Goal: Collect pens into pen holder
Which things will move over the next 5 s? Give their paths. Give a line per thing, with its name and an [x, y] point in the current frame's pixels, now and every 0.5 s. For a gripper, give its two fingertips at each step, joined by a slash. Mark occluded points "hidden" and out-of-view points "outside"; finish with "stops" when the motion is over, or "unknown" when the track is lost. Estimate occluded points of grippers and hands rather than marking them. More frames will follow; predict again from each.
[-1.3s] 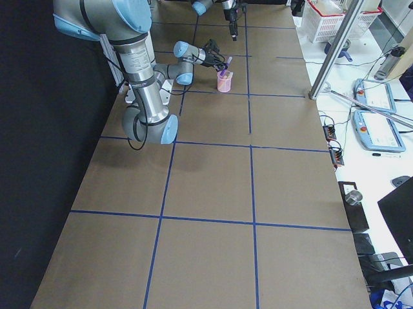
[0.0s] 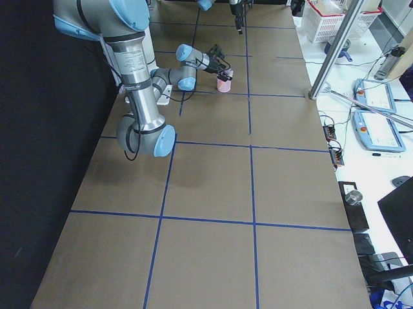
robot's left gripper: [243, 28]/[241, 35] [247, 14]/[245, 23] [249, 3]/[247, 9] outside outside outside outside outside outside outside outside
robot's right gripper: [226, 69]/[232, 80] [239, 98]/[244, 110] [252, 142]/[256, 158] [250, 198]/[256, 219] [232, 208]/[237, 232] [220, 209]/[224, 233] [215, 202]/[220, 225] [202, 198]/[206, 221] [201, 196]/[203, 219] [201, 195]/[203, 219] [206, 194]/[210, 217]

